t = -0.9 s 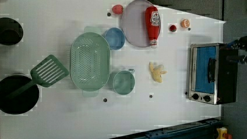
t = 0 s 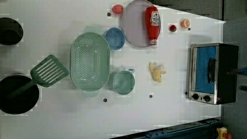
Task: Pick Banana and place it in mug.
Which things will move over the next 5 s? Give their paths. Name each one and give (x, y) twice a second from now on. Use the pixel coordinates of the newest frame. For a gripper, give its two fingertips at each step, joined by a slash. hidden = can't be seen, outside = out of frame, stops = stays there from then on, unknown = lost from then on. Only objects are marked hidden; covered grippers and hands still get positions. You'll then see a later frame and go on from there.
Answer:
peeled yellow toy banana: (157, 73) (157, 73) (157, 73) (157, 73) (157, 73) (156, 74) (159, 71) (182, 78) (206, 68) (169, 75) (139, 80)
black robot gripper: (228, 73)/(240, 88) (197, 71)/(209, 83) (166, 70)/(178, 78) (156, 68)/(168, 74) (149, 69)/(161, 74) (151, 71)/(159, 75) (155, 68)/(163, 72) (177, 75)/(187, 79) (201, 62)/(213, 69) (165, 70)/(175, 76) (135, 76)/(144, 82)

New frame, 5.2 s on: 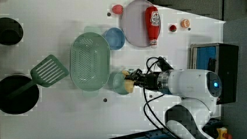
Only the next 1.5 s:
peeled yellow toy banana: (129, 81) (123, 83) (120, 83) (120, 83)
black robot gripper: (125, 77)/(134, 84) (123, 76)/(134, 86) (144, 71)/(156, 85) (201, 61)/(211, 79)

